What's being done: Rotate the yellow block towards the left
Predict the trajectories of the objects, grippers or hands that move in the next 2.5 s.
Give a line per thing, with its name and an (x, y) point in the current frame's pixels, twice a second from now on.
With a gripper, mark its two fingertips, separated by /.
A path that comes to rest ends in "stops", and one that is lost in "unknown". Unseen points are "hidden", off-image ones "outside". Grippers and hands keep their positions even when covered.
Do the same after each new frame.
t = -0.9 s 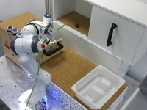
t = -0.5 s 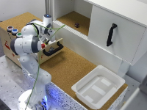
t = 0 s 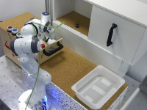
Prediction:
yellow block: (46, 42) (45, 37) (48, 37) (48, 38) (48, 39) (48, 41)
gripper: (48, 39)/(46, 37) (47, 34)/(44, 33) (51, 34)/(49, 34) (51, 36)/(48, 36) (49, 36)/(47, 37) (50, 36)/(47, 37)

